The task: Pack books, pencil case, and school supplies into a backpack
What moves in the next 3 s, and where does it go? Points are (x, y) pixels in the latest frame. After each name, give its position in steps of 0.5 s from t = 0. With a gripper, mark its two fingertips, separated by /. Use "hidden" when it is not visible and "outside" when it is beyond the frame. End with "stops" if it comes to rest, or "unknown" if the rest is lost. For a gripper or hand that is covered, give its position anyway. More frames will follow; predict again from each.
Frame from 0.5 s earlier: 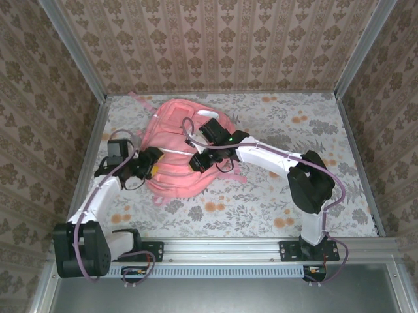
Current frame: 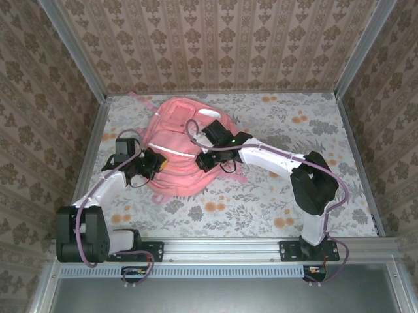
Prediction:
pink backpack: (189, 147) (196, 148) (203, 148) (210, 149) stops
robot's left gripper: (166, 160)/(166, 160) (167, 160)/(175, 148) (137, 146)/(153, 132) (114, 156)/(134, 145) (117, 154)/(139, 148) (124, 148)/(146, 145) (124, 148)/(147, 145)
robot's right gripper: (200, 162)/(200, 162) (224, 154)/(224, 153) (257, 130)/(283, 130) (304, 140)/(329, 149) (290, 143)/(314, 147) (286, 144)/(309, 146) (286, 143)/(309, 146)

